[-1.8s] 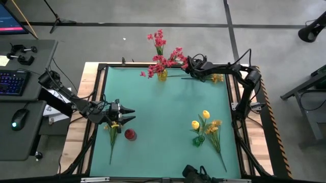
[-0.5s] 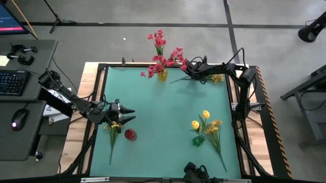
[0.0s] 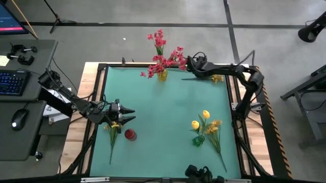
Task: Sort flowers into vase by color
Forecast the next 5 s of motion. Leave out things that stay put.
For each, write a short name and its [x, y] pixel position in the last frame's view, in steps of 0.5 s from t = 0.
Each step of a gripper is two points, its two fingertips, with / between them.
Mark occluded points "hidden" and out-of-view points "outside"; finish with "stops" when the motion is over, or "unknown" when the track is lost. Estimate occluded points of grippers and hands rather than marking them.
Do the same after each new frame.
robot's right gripper: [196, 67]/[196, 67] [196, 69]/[196, 69] [194, 70]/[196, 71] [194, 67]/[196, 68] [194, 69]/[194, 69] [195, 68]/[195, 68] [192, 72]/[192, 72] [196, 71]/[196, 71] [192, 74]/[195, 74] [190, 73]/[196, 76] [190, 73]/[196, 78]

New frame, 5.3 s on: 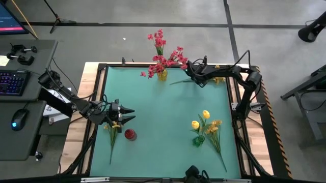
yellow tulip: [195, 77] [195, 76] [195, 75] [195, 74] [196, 71] [197, 68] [202, 68] [206, 67] [207, 71] [203, 83] [205, 95]
robot's left gripper: [134, 112]/[135, 116] [134, 112]/[135, 116] [134, 112]/[135, 116] [134, 113]/[135, 118] [134, 112]/[135, 117] [134, 112]/[135, 117] [134, 112]/[135, 117] [134, 111]/[135, 116] [134, 110]/[135, 115] [134, 110]/[135, 115] [141, 110]/[142, 114]
robot's right gripper: [190, 73]/[195, 78] [191, 73]/[196, 78] [191, 74]/[196, 78] [192, 73]/[197, 78] [196, 77]/[198, 79] [197, 73]/[198, 73] [201, 66]/[201, 66] [207, 68]/[207, 68] [209, 68]/[209, 68] [206, 85]/[206, 85] [212, 96]/[212, 96]

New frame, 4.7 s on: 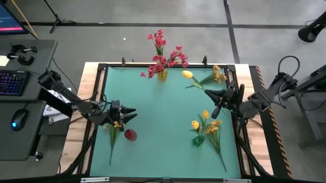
yellow tulip: [202, 89] [207, 99] [206, 107] [198, 108] [202, 119] [214, 115] [219, 106] [222, 96] [205, 91] [186, 95] [179, 94]
robot's left gripper: [136, 110]/[137, 114] [145, 109]/[146, 114] [158, 110]/[159, 115] [167, 110]/[168, 116] [167, 114]/[168, 120] [168, 114]/[168, 119] [174, 109]/[174, 116] [182, 86]/[182, 98] [189, 92]/[185, 104] stops
robot's right gripper: [206, 90]/[206, 90] [214, 101]/[214, 101] [211, 110]/[211, 110] [203, 109]/[203, 109] [210, 118]/[210, 118] [219, 117]/[219, 117] [218, 110]/[218, 110] [222, 99]/[222, 99] [206, 93]/[206, 93] [189, 95]/[189, 95] [185, 94]/[185, 94]

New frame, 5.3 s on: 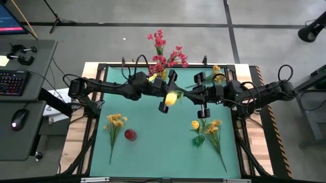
yellow tulip: [176, 97] [188, 86] [175, 106] [163, 127] [158, 144] [180, 143] [191, 138] [194, 137] [192, 134] [190, 133] [188, 136]
robot's left gripper: [188, 94]/[188, 94] [190, 93]/[190, 93] [178, 95]/[178, 95] [162, 127]/[162, 127] [172, 144]/[172, 144] [193, 145]/[193, 145] [197, 139]/[197, 139] [199, 136]/[199, 136] [199, 134]/[199, 136] [199, 136]/[195, 143] [193, 140]/[187, 148]
robot's right gripper: [184, 94]/[184, 94] [194, 91]/[194, 86] [210, 92]/[212, 82] [212, 94]/[213, 85] [211, 92]/[212, 84] stops

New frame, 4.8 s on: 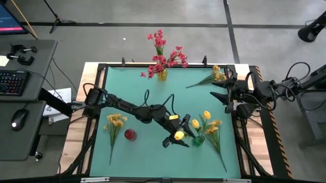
yellow tulip: [188, 136] [189, 134] [193, 129] [194, 128] [195, 128] [195, 128] [195, 128] [195, 128] [194, 126] stops
robot's left gripper: [195, 140]/[189, 147] [195, 135]/[189, 143] [205, 121]/[201, 132] [207, 112]/[205, 124] [191, 104]/[188, 117] [167, 112]/[164, 120] [181, 117]/[181, 117] [187, 118]/[187, 118] [196, 120]/[196, 120] [189, 114]/[189, 114] [189, 120]/[189, 120]

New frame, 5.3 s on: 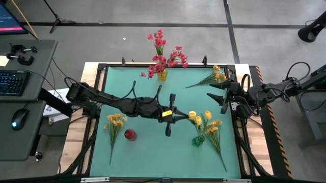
robot's left gripper: [190, 117]/[190, 117] [191, 118]/[191, 118] [195, 121]/[195, 121] [180, 129]/[180, 129] [151, 115]/[151, 115] [147, 113]/[147, 113] [148, 115]/[148, 115] stops
robot's right gripper: [207, 93]/[210, 85] [207, 93]/[210, 85] [207, 93]/[210, 85] [207, 93]/[210, 86] [207, 94]/[210, 86] [212, 83]/[217, 78] [217, 80]/[221, 80] [211, 78]/[216, 78] [202, 81]/[206, 82] [199, 80]/[203, 82] [204, 80]/[205, 80]

